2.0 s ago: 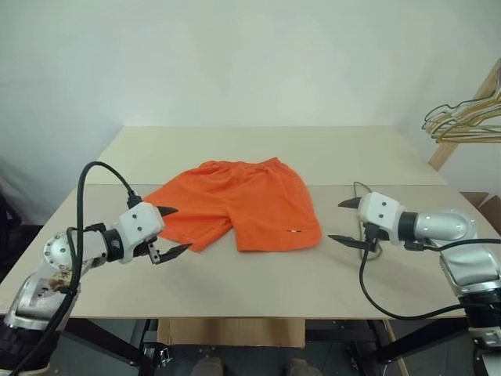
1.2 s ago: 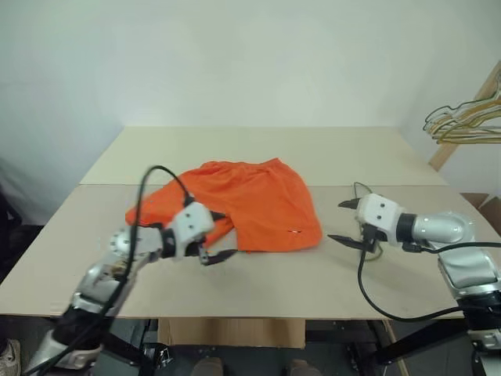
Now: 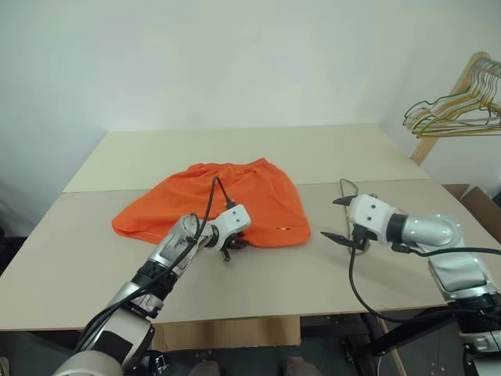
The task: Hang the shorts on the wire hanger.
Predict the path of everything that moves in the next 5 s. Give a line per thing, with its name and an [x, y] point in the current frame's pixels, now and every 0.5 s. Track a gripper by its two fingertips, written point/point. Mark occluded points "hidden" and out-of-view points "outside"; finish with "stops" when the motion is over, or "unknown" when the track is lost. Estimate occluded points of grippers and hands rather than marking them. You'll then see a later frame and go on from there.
orange shorts: [222, 205] [205, 213] [200, 234] [196, 236] [196, 236] [200, 234] [220, 227] [221, 235] [201, 240] [226, 235] [251, 229]
green wire hanger: [360, 216] [356, 215] [363, 217] [360, 217] [358, 217] [359, 217] [359, 216] [344, 212] [356, 217] [354, 215] [351, 213]
left gripper: [245, 239]/[249, 243] [208, 252]/[211, 256] [165, 267]/[167, 272] [164, 264]/[165, 269] [163, 265]/[165, 270] [166, 262]/[168, 267] [181, 246]/[183, 251] [165, 245]/[166, 249] [135, 246]/[136, 250] [172, 233]/[173, 237] [209, 220]/[210, 224]
right gripper: [332, 202]/[320, 233] [333, 196]/[321, 226] [301, 199]/[301, 229] [279, 207]/[284, 234] [263, 213]/[275, 232] [277, 217]/[280, 221] [305, 223]/[307, 227] [305, 259]/[307, 264] [270, 272]/[271, 277] [297, 268]/[298, 273] [323, 265]/[324, 269]

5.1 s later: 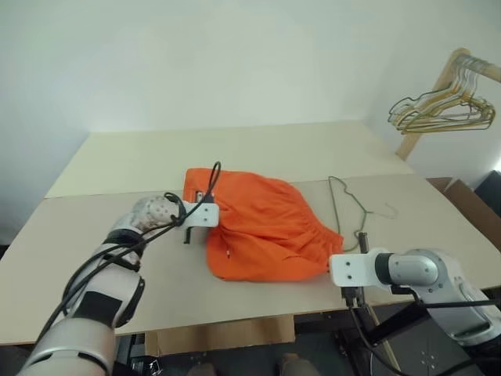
orange shorts: [256, 228] [219, 238] [212, 240] [208, 244] [203, 246] stops
green wire hanger: [351, 213] [356, 215] [363, 217] [356, 216] [350, 213] [345, 211] [342, 211] [335, 205] [319, 190] [270, 142] [254, 154]
left gripper: [217, 217]/[218, 221] [157, 228]/[157, 235] [147, 226]/[143, 247] [113, 228]/[103, 260] [158, 219]/[154, 256] [196, 215]/[198, 256] [206, 230]/[206, 272] [212, 215]/[217, 251] [223, 195]/[230, 222] [252, 159]/[249, 165] [254, 154]/[251, 161]
right gripper: [329, 264]/[330, 269] [274, 280]/[275, 286] [274, 274]/[275, 289] [314, 251]/[314, 286] [330, 223]/[323, 249] [340, 203]/[330, 220] [329, 218]/[326, 224] [327, 218]/[325, 222] [318, 213]/[315, 216] [279, 188]/[276, 190] [268, 196]/[265, 198]

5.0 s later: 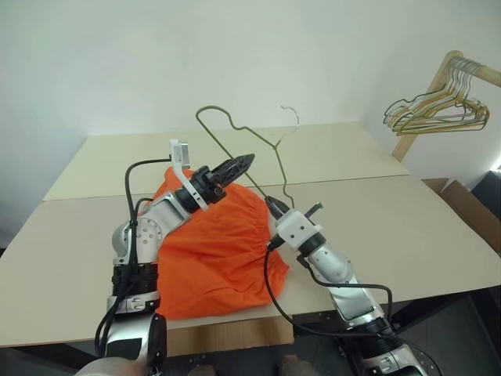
green wire hanger: [254, 154] [254, 158] [245, 152] [227, 137] [231, 132] [237, 138] [251, 148] [304, 176] [319, 226] [325, 252] [316, 247]
left gripper: [254, 154]/[251, 161] [245, 159]/[244, 162] [238, 151]/[236, 155] [215, 142]/[213, 145] [215, 136]/[214, 139] [221, 140]/[220, 143] [219, 158]/[221, 165] [208, 217]/[217, 243] [207, 239]/[206, 274] [204, 255]/[199, 294] [204, 263]/[199, 302]
right gripper: [268, 196]/[265, 198] [270, 197]/[265, 200] [279, 191]/[259, 212] [299, 199]/[288, 218] [279, 217]/[279, 230] [268, 220]/[269, 229] [275, 223]/[275, 226] [314, 237]/[314, 240] [341, 276]/[341, 279] [353, 298]/[353, 302] [345, 294]/[346, 298]

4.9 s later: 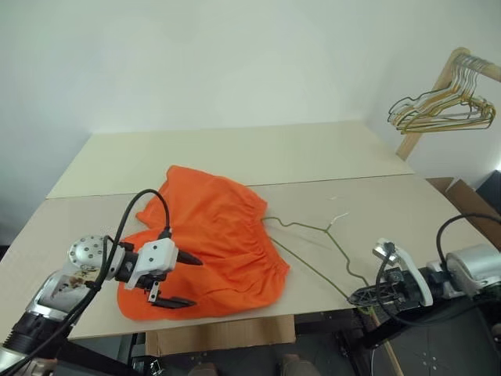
orange shorts: [203, 248] [204, 240] [205, 246] [207, 244] [209, 241] [217, 233] [218, 227] [203, 238] [198, 241] [196, 243] [193, 243]
green wire hanger: [318, 250] [310, 237] [319, 262] [302, 244] [287, 224] [280, 206] [271, 190] [253, 203] [242, 207] [236, 210] [232, 210]
left gripper: [204, 264]/[197, 303] [208, 261]/[204, 299] [211, 264]/[206, 303] [214, 263]/[210, 301] [213, 266]/[210, 304] [213, 264]/[210, 302] [217, 233]/[219, 272] [193, 145]/[199, 180] [194, 169]/[195, 193] [197, 190]/[199, 202] [199, 202]/[200, 205]
right gripper: [348, 298]/[348, 302] [337, 280]/[337, 283] [357, 305]/[358, 309] [333, 283]/[333, 286] [312, 261]/[312, 264] [299, 240]/[300, 244] [291, 236]/[291, 238] [286, 244]/[287, 247] [280, 244]/[280, 247] [276, 243]/[277, 246] [276, 241]/[276, 245]

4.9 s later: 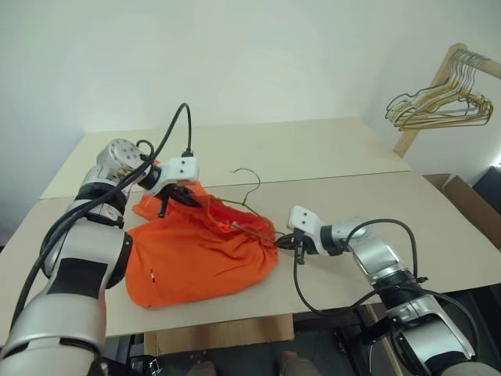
orange shorts: [194, 244] [189, 242] [185, 241] [182, 239] [189, 238] [196, 237] [208, 232] [224, 227] [238, 223] [245, 220] [250, 218]
green wire hanger: [233, 212] [229, 201] [226, 189] [224, 180] [224, 178] [224, 176] [225, 180] [231, 180] [236, 182] [241, 178] [248, 176]
left gripper: [200, 204]/[201, 207] [195, 194]/[197, 197] [191, 184]/[193, 188] [188, 176]/[189, 179] [187, 174]/[188, 177] [185, 173]/[187, 176] [184, 172]/[185, 176] [189, 173]/[191, 176] [194, 177]/[196, 180] [198, 176]/[199, 179] [204, 177]/[204, 180]
right gripper: [275, 242]/[276, 245] [282, 237]/[276, 245] [289, 232]/[277, 244] [277, 231]/[264, 244] [277, 229]/[269, 238] [278, 227]/[275, 232] [288, 215]/[288, 218] [294, 199]/[294, 202] [297, 186]/[297, 189] [295, 178]/[294, 183] [294, 168]/[292, 185]

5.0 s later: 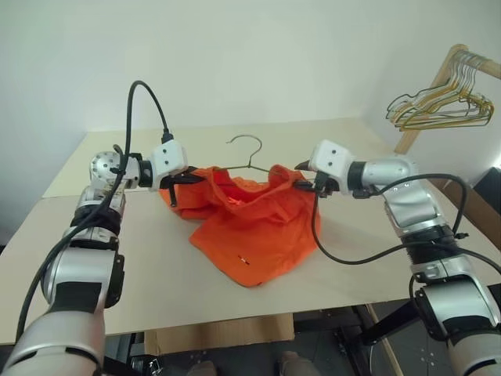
orange shorts: [250, 218] [254, 224] [255, 225] [262, 221] [298, 216] [353, 209] [402, 195] [417, 190] [420, 189] [423, 189] [435, 199]
green wire hanger: [248, 176] [252, 181] [254, 182] [274, 175] [333, 171] [416, 175] [471, 144] [487, 139] [491, 143] [494, 147] hidden
left gripper: [204, 177]/[204, 180] [210, 180]/[211, 183] [212, 180]/[213, 183] [189, 127]/[202, 164] [189, 137]/[203, 170] [197, 132]/[212, 165] [203, 133]/[218, 164] [203, 137]/[218, 167] [201, 140]/[217, 171] [200, 143]/[215, 173] [202, 145]/[216, 176]
right gripper: [294, 168]/[292, 185] [291, 175]/[287, 196] [294, 186]/[290, 194] [308, 191]/[306, 195] [354, 198]/[353, 202] [417, 188]/[416, 192] [457, 156]/[455, 160] [474, 150]/[472, 154] [479, 154]/[477, 157] [483, 158]/[481, 162] outside

